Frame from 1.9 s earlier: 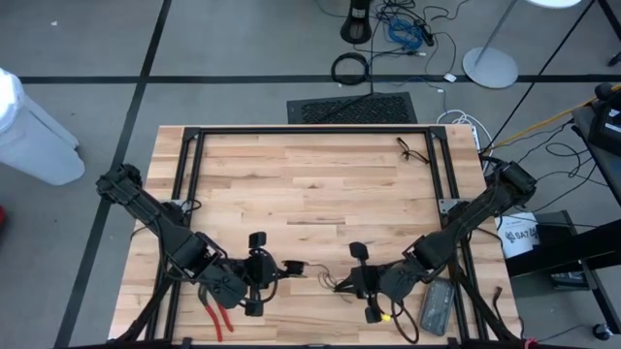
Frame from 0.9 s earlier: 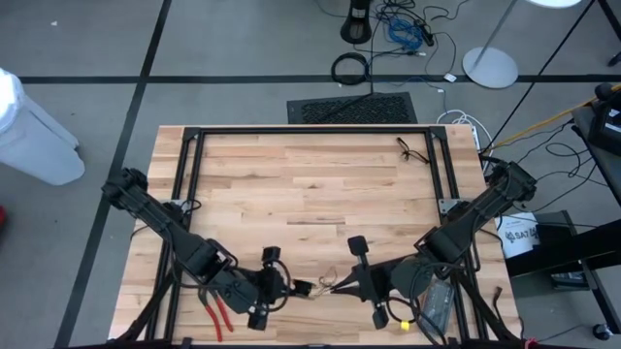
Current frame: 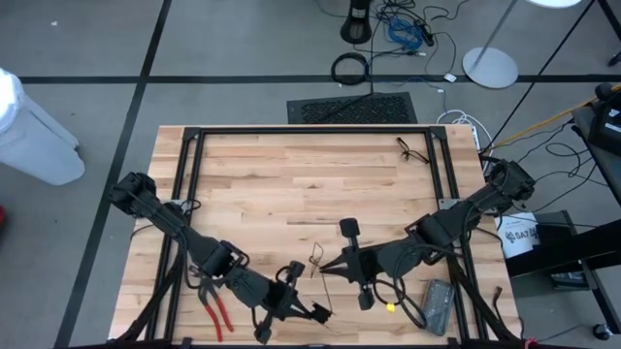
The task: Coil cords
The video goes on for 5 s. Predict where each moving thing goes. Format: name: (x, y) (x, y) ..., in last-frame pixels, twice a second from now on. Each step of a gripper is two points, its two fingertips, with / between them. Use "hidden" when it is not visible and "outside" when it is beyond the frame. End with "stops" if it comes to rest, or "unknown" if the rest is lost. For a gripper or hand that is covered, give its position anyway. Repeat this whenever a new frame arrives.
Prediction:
black wire spool: (320, 314) (323, 321) (326, 327) (323, 330) (325, 320) (328, 318) (330, 319) (332, 321) (330, 320) (329, 296) (332, 285)
thin dark wire: (319, 271) (319, 280) (318, 289) (311, 292) (311, 294) (313, 297) (315, 299) (317, 302) (326, 304) (319, 302) (311, 291)
robot's left gripper: (310, 316)/(310, 317) (314, 324)/(314, 324) (316, 327)/(316, 327) (313, 331)/(313, 331) (314, 319)/(313, 319) (321, 308)/(321, 308) (322, 312)/(322, 312) (321, 321)/(321, 321) (321, 325)/(321, 325) (320, 300)/(320, 300) (324, 289)/(324, 289)
robot's right gripper: (320, 268)/(320, 268) (315, 280)/(315, 280) (316, 285)/(316, 285) (310, 290)/(310, 290) (313, 297)/(313, 297) (315, 299)/(315, 299) (316, 290)/(316, 290) (315, 285)/(313, 281) (340, 282)/(335, 271) (347, 281)/(348, 271) (332, 281)/(333, 271)

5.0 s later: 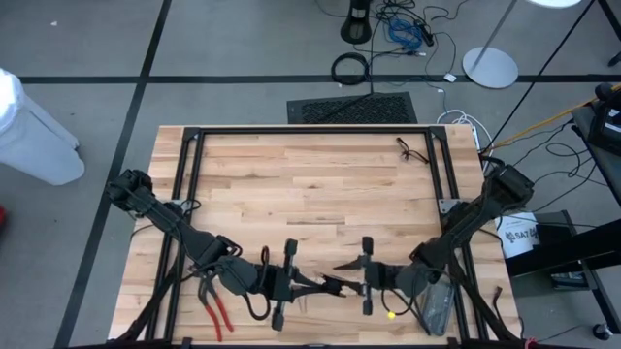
black wire spool: (332, 285) (331, 285) (330, 285) (330, 285) (331, 283) (331, 283) (330, 284) (330, 284) (325, 283) (318, 280) (313, 292)
thin dark wire: (310, 291) (316, 293) (322, 296) (321, 303) (323, 298) (325, 292) (326, 292) (327, 293) (339, 294) (344, 297) (333, 296)
robot's left gripper: (324, 289)/(324, 289) (324, 290)/(324, 290) (322, 292)/(322, 292) (322, 288)/(322, 288) (323, 286)/(323, 286) (322, 286)/(322, 286) (322, 287)/(322, 287) (322, 287)/(322, 287) (318, 288)/(318, 288) (310, 282)/(310, 282) (304, 296)/(304, 296)
robot's right gripper: (334, 280)/(334, 271) (320, 292)/(319, 277) (338, 280)/(338, 268) (331, 299)/(330, 287) (323, 300)/(321, 288) (322, 296)/(322, 295) (328, 297)/(326, 290) (329, 294)/(328, 293) (347, 296)/(347, 296) (354, 301)/(354, 301) (342, 310)/(342, 310)

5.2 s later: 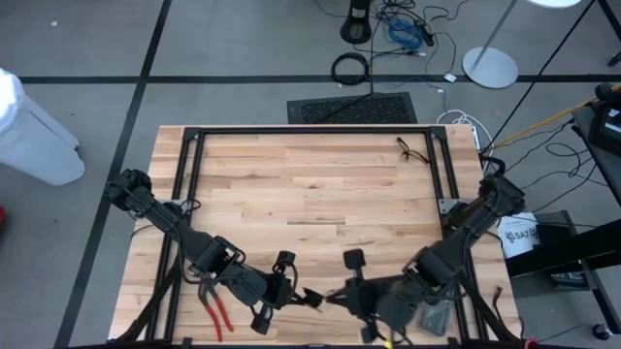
black wire spool: (312, 299) (312, 310) (313, 325) (314, 332) (316, 329) (316, 321) (308, 315) (313, 300) (314, 293) stops
thin dark wire: (327, 296) (310, 288) (307, 302) (309, 316) (311, 317) (309, 313) (298, 290) (303, 278) (303, 280) (303, 277) (306, 275)
robot's left gripper: (304, 302)/(304, 302) (303, 311)/(303, 311) (303, 325)/(303, 325) (305, 331)/(305, 331) (306, 327)/(306, 327) (305, 324)/(305, 324) (299, 318)/(299, 318) (305, 301)/(305, 301) (307, 295)/(307, 295) stops
robot's right gripper: (328, 300)/(328, 300) (312, 283)/(312, 283) (307, 298)/(307, 298) (307, 314)/(307, 314) (312, 315)/(312, 314) (324, 304)/(323, 300) (343, 313)/(341, 300) (335, 319)/(336, 306) (304, 313)/(306, 302) (293, 302)/(296, 291) (290, 292)/(292, 286)

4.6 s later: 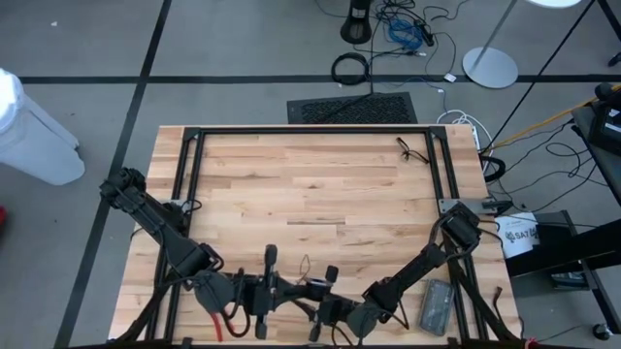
black wire spool: (316, 290) (315, 291) (312, 293) (286, 279) (255, 248) (276, 269) (291, 283) stops
thin dark wire: (304, 271) (306, 277) (307, 283) (314, 293) (270, 251) (278, 267) (304, 278) (305, 279) (300, 280) (300, 281) (304, 284)
robot's left gripper: (308, 293)/(308, 293) (308, 292)/(308, 292) (305, 296)/(304, 296) (280, 291)/(280, 291) (243, 249)/(243, 250) (270, 281)/(270, 281) (283, 288)/(283, 288) stops
robot's right gripper: (291, 298)/(295, 286) (292, 291)/(292, 290) (307, 307)/(307, 307) (323, 308)/(323, 308) (328, 303)/(328, 303) (335, 297)/(336, 294) (318, 290)/(318, 287) (297, 304)/(297, 294) (292, 302)/(291, 291) (291, 297)/(290, 294) (296, 294)/(296, 293)

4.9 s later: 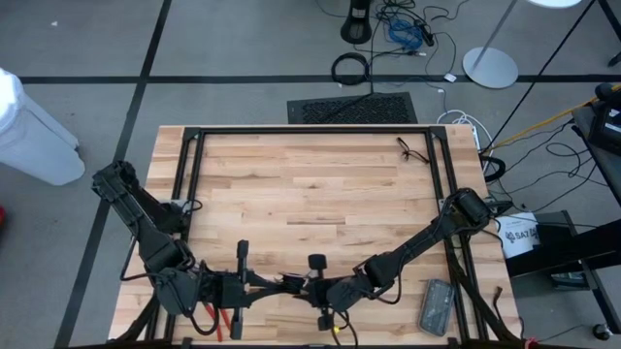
black wire spool: (292, 284) (287, 281) (283, 282) (289, 287) (294, 289) (295, 306) (297, 330) (298, 330) (298, 311) (297, 297) (296, 290)
thin dark wire: (301, 282) (316, 292) (327, 297) (324, 294) (320, 292) (317, 290) (315, 290) (322, 300) (336, 314) (340, 320) (336, 321)
robot's left gripper: (285, 289)/(285, 289) (281, 286)/(281, 286) (276, 285)/(276, 285) (279, 295)/(279, 295) (287, 293)/(287, 293) (288, 307)/(288, 308) (286, 331)/(286, 331) (289, 340)/(289, 340) (288, 318)/(288, 318) (289, 291)/(289, 291) (286, 292)/(286, 292)
robot's right gripper: (293, 295)/(293, 295) (324, 300)/(324, 300) (343, 313)/(343, 313) (333, 307)/(333, 307) (334, 312)/(334, 312) (330, 305)/(330, 305) (336, 296)/(336, 296) (337, 314)/(337, 314) (356, 338)/(356, 338) outside (362, 344)/(362, 344)

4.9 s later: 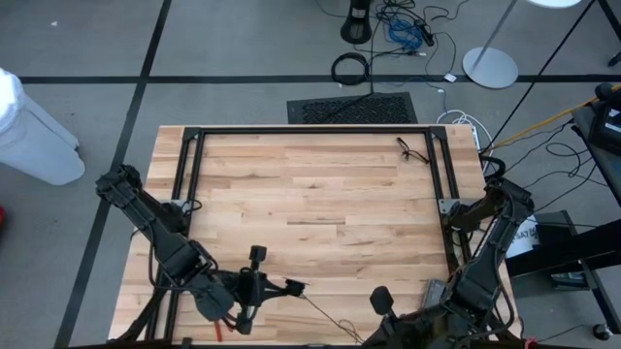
black wire spool: (295, 288) (302, 298) (309, 309) (316, 315) (317, 311) (316, 321) (318, 331) (319, 330) (316, 321) (315, 306) (313, 289)
thin dark wire: (338, 324) (329, 312) (320, 300) (313, 287) (308, 284) (308, 288) (309, 297) (315, 300) (318, 297) (308, 296) (314, 304)
robot's left gripper: (287, 291)/(287, 291) (290, 301)/(290, 301) (301, 322)/(301, 323) (307, 316)/(307, 316) (307, 314)/(307, 315) (309, 317)/(309, 317) (308, 329)/(308, 329) (305, 344)/(305, 344) (305, 324)/(305, 325) (306, 311)/(305, 312) (303, 288)/(303, 288)
robot's right gripper: (365, 347)/(365, 347) (342, 326)/(342, 326) (325, 307)/(325, 307) (314, 296)/(314, 296) (312, 293)/(312, 293) (312, 301)/(312, 301) (309, 303)/(309, 303) (315, 305)/(315, 305) (328, 310)/(328, 310) (338, 289)/(338, 283) (331, 290)/(332, 282)

